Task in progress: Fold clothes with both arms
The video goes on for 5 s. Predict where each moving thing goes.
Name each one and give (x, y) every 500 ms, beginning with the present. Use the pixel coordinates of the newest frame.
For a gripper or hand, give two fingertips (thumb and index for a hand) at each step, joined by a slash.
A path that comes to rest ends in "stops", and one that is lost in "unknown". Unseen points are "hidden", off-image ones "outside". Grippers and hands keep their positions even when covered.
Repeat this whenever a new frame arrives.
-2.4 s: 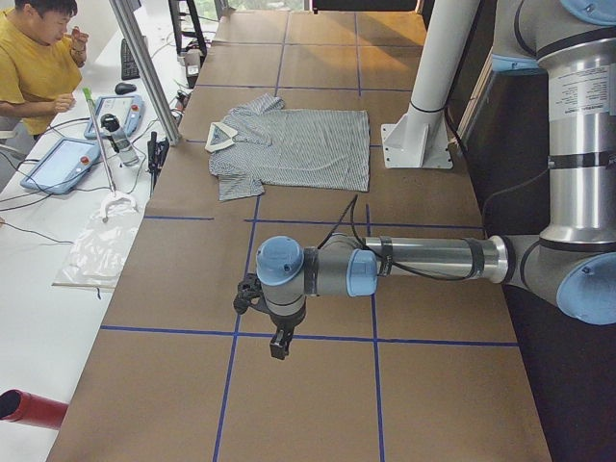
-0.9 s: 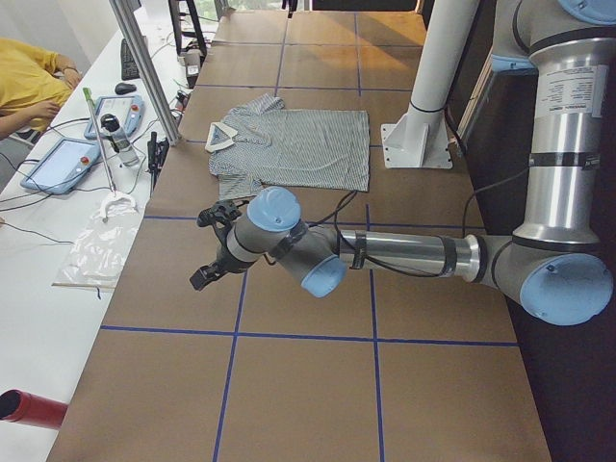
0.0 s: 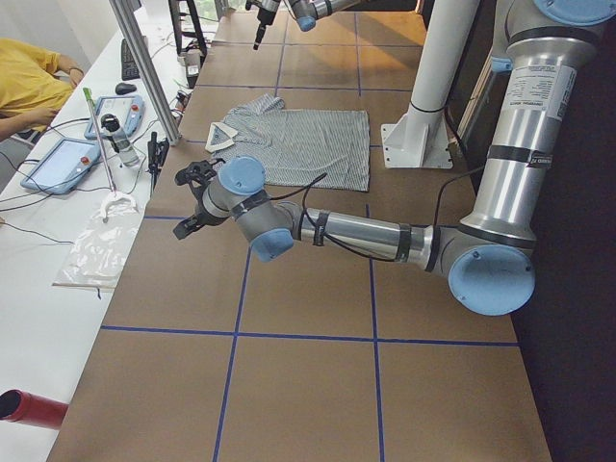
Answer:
hand on the right: (69, 79)/(73, 86) (69, 79)/(73, 86) (69, 79)/(73, 86) (69, 79)/(73, 86) (69, 79)/(73, 86) (69, 79)/(73, 86) (69, 79)/(73, 86) (69, 79)/(73, 86) (68, 79)/(72, 85) (65, 77)/(68, 83) (62, 67)/(62, 73)
robot's right gripper: (256, 52)/(257, 46) (254, 83)/(258, 77) (261, 93)/(263, 87) (266, 96)/(268, 91) (267, 97)/(269, 92) (268, 97)/(269, 93) (267, 95)/(267, 95) (264, 91)/(264, 91) (254, 108)/(254, 108) (250, 117)/(252, 116) (246, 112)/(254, 101)

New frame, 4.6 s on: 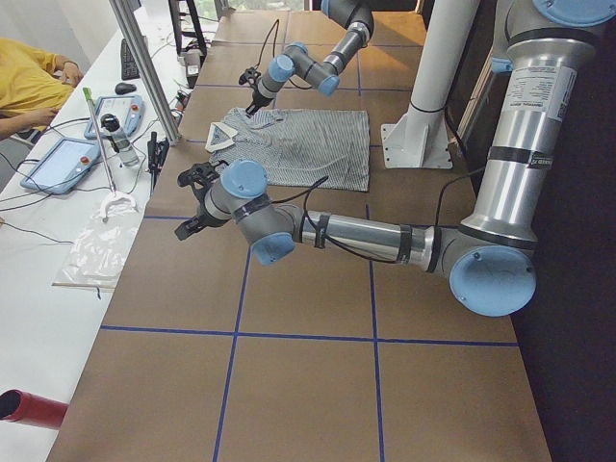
hand on the left: (52, 111)/(56, 115) (42, 102)/(49, 107) (31, 83)/(39, 88) (18, 57)/(26, 60) (11, 46)/(18, 48) (10, 54)/(16, 57) (8, 62)/(14, 66) (8, 52)/(14, 56) (9, 33)/(15, 36) outside outside
hand on the right: (64, 77)/(67, 83) (61, 65)/(61, 71) (46, 56)/(43, 60) (20, 50)/(16, 48) (8, 46)/(3, 43) (14, 47)/(9, 43) (20, 47)/(15, 43) (15, 43)/(10, 39) (4, 37)/(0, 33) outside outside
robot's left gripper: (184, 235)/(212, 220) (195, 227)/(222, 212) (213, 207)/(226, 188) (219, 195)/(224, 180) (221, 196)/(225, 183) (220, 197)/(224, 186) (220, 199)/(224, 190) (220, 200)/(224, 191) (223, 200)/(226, 192) (224, 200)/(226, 193) (227, 197)/(227, 196)
robot's right gripper: (250, 117)/(252, 115) (247, 106)/(255, 94) (262, 66)/(263, 55) (269, 59)/(269, 51) stops

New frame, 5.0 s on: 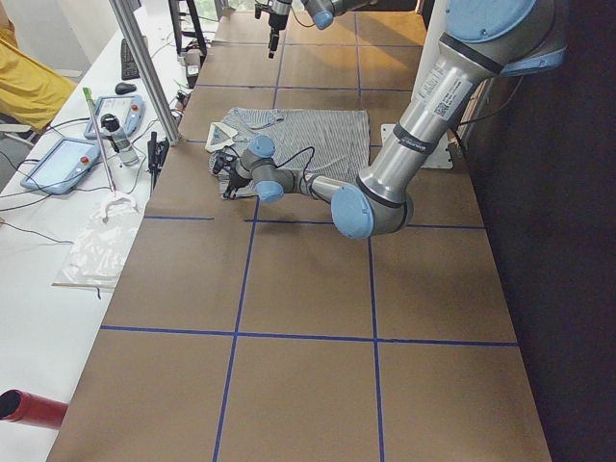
hand on the right: outside outside outside outside (4, 18)/(1, 13) (9, 30)/(4, 25) (14, 42)/(8, 37) stops
robot's left gripper: (227, 196)/(227, 196) (231, 171)/(231, 170) (248, 145)/(248, 144) (248, 144)/(249, 139) (258, 142)/(263, 126) (283, 146)/(290, 127) (328, 167)/(330, 147) (350, 189)/(349, 176) (356, 191)/(355, 179) (361, 193)/(360, 181) (364, 192)/(363, 182)
robot's right gripper: (271, 60)/(271, 51) (271, 59)/(271, 51) (271, 59)/(271, 51) (271, 60)/(271, 51) (279, 67)/(281, 60) (317, 95)/(321, 89) (347, 104)/(351, 98) stops

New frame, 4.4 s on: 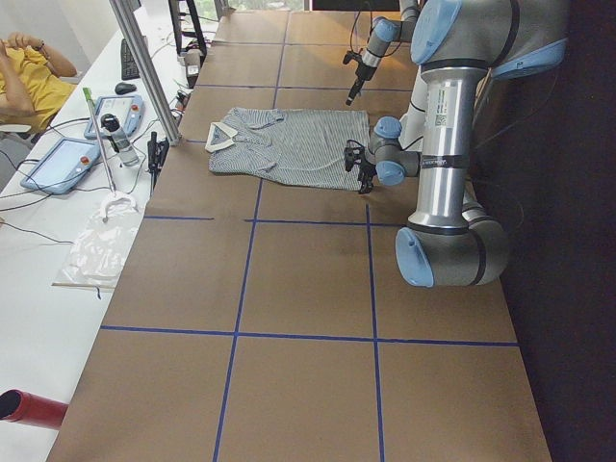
robot's left gripper: (361, 193)/(360, 181) (364, 193)/(363, 181) (363, 190)/(363, 184) (363, 187)/(363, 186) (363, 183)/(363, 183) (363, 179)/(363, 179) (363, 179)/(363, 179) (364, 180)/(364, 180) (364, 179)/(364, 179) (373, 150)/(373, 150) (377, 117)/(377, 117)
robot's right gripper: (348, 105)/(352, 99) (348, 105)/(352, 100) (348, 106)/(352, 100) (348, 106)/(352, 100) (354, 111)/(358, 105) (356, 115)/(359, 110) (359, 116)/(363, 111) (361, 117)/(364, 111) (361, 113)/(361, 113) (367, 88)/(368, 88) (372, 64)/(372, 64)

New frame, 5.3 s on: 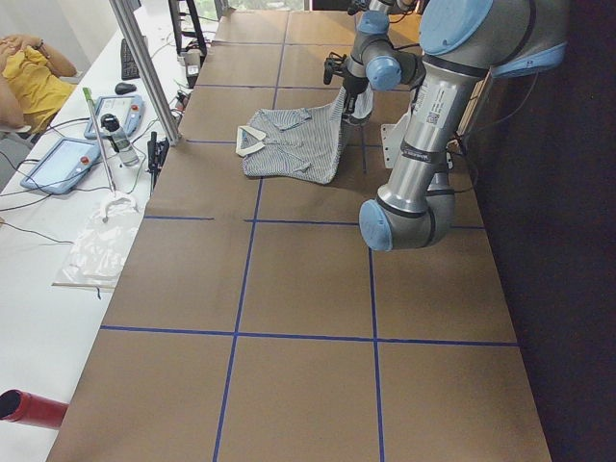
striped polo shirt: (296, 142) (291, 143) (285, 145) (281, 146) (280, 146) (280, 146) (280, 145) (280, 145) (280, 145) (278, 148) (276, 150)
hand on the left: (10, 45)/(17, 40) (15, 48)/(19, 40) (21, 50)/(20, 40) (24, 52)/(21, 41) (24, 52)/(21, 41) (17, 49)/(15, 38) (8, 45)/(6, 35) (6, 44)/(4, 35) (7, 47)/(5, 38) stops
robot's left gripper: (344, 118)/(344, 118) (296, 123)/(296, 122) (262, 141)/(262, 141) (243, 163)/(243, 163) (240, 171)/(241, 169) (250, 170)/(258, 155) (275, 175)/(282, 158) (302, 181)/(303, 174) (310, 184)/(311, 176) (314, 182)/(314, 179) (309, 182)/(309, 182)
robot's right gripper: (356, 64)/(356, 63) (314, 61)/(314, 61) (283, 79)/(283, 79) (265, 96)/(265, 96) (264, 102)/(265, 101) (261, 97)/(267, 88) (267, 84)/(270, 73) stops

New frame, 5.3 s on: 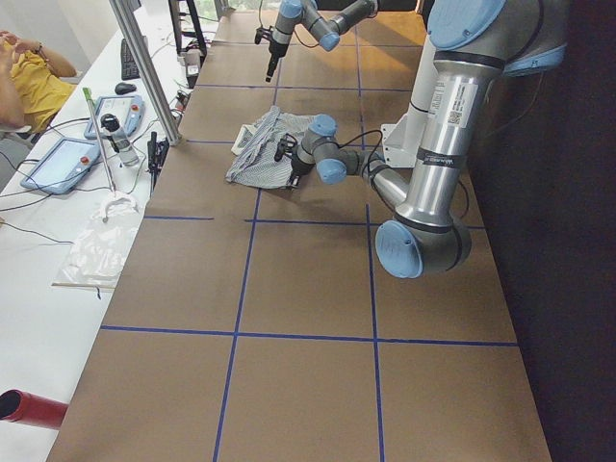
striped polo shirt: (274, 151) (260, 165) (246, 178) (241, 183) (241, 183) (241, 183) (241, 183) (245, 178) (252, 167) (261, 157) (270, 148)
hand on the right: (14, 49)/(6, 39) (14, 49)/(5, 39) (14, 48)/(5, 38) (13, 48)/(5, 38) (11, 45)/(4, 35) (7, 38)/(1, 30) (6, 40)/(0, 32) stops
robot's left gripper: (286, 190)/(286, 190) (225, 206)/(225, 205) (185, 210)/(186, 209) (183, 207)/(196, 194) (184, 204)/(199, 190) (184, 204)/(199, 190) (184, 204)/(199, 190) (184, 205)/(199, 190) (186, 202)/(201, 188) (190, 201)/(205, 187) (192, 201)/(207, 186)
robot's right gripper: (268, 83)/(272, 72) (268, 83)/(272, 73) (268, 83)/(272, 73) (261, 99)/(270, 92) (250, 126)/(258, 123) (252, 140)/(260, 137) (252, 145)/(259, 142) (251, 146)/(258, 143) (257, 136)/(257, 135) (277, 121)/(277, 121) (289, 119)/(290, 118)

